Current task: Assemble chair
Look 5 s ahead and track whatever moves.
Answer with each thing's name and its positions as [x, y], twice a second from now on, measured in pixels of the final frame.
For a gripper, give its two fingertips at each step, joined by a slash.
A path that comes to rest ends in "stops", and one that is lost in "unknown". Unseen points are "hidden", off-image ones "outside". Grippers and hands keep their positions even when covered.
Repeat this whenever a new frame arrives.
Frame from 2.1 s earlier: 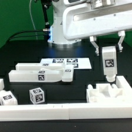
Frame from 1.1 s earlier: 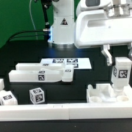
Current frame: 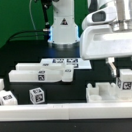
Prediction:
gripper: [120, 75]/[131, 74] [119, 76]/[131, 75] [110, 78]/outside [111, 81]/outside [116, 80]/[129, 81] [118, 79]/[126, 83] [111, 79]/outside [113, 80]/outside [118, 81]/outside [118, 81]/[130, 83] [117, 79]/[123, 83]

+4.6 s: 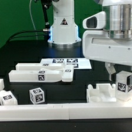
gripper: [117, 81]/[129, 83] [117, 79]/[123, 83] [112, 78]/outside [111, 80]/outside [118, 80]/outside [119, 80]/[128, 83] [123, 79]/[125, 83] [123, 77]/outside [114, 82]/outside [121, 82]/outside [124, 82]/[130, 86]

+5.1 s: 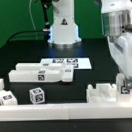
white chair leg: [125, 89] [125, 89] [125, 89] [125, 89] [124, 89] [123, 89] [121, 88] [119, 88] stops
white chair seat: [108, 96] [108, 96] [108, 96] [108, 96] [108, 96] [108, 95] [106, 94] [105, 94] stops
gripper: [126, 82]/[129, 86] [125, 81]/[131, 88] [117, 82]/outside [111, 83]/outside [118, 84]/[130, 85] [120, 82]/[125, 86] [120, 81]/[119, 86] [112, 73]/[112, 82] [94, 64]/[94, 71] [74, 65]/[88, 68] [64, 68]/[88, 68]

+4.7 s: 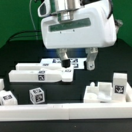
white chair leg: [8, 99] [8, 99] [8, 99] [8, 99] [8, 99] [8, 99] [8, 99] [8, 96] [22, 83] [56, 61] [63, 62]
gripper: [68, 67]/[87, 68] [54, 69]/[82, 68] [37, 70]/[65, 67] [8, 81]/[35, 75] [2, 84]/[29, 78] outside/[24, 90] outside/[22, 95] [4, 100]/[15, 97] [13, 76]/[24, 75] [51, 59]/[61, 59] [66, 59]/[76, 59]

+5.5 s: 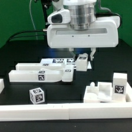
white chair leg: [82, 62] [88, 70] [90, 72] [90, 72] [90, 72] [90, 72] [90, 72] [90, 72] [90, 72] [88, 67] [87, 51]
gripper: [79, 60]/[88, 60] [86, 67]/[94, 67] [84, 70]/[97, 71] [76, 65]/[96, 66] [76, 69]/[97, 67] [77, 66]/[97, 67] [78, 68]/[98, 70] [80, 72]/[99, 75] [84, 72]/[93, 74] [82, 65]/[91, 66] [81, 48]/[91, 48]

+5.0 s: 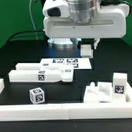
white chair leg: [119, 88] [119, 88] [119, 88] [119, 88] [119, 88] [120, 88] [120, 87] [120, 86] [120, 86] [121, 86] [122, 86]
white chair leg: [87, 51] [93, 49] [92, 61] [89, 75] [91, 78] [91, 80] [92, 81] [92, 83] stops
gripper: [81, 48]/[91, 48] [86, 41]/[98, 40] [85, 48]/[97, 47] [83, 60]/[95, 60] [87, 63]/[99, 63] [84, 65]/[96, 65] [86, 70]/[98, 70] [82, 69]/[103, 68] [81, 73]/[108, 72] [80, 74]/[102, 73] [87, 73]/[97, 74]

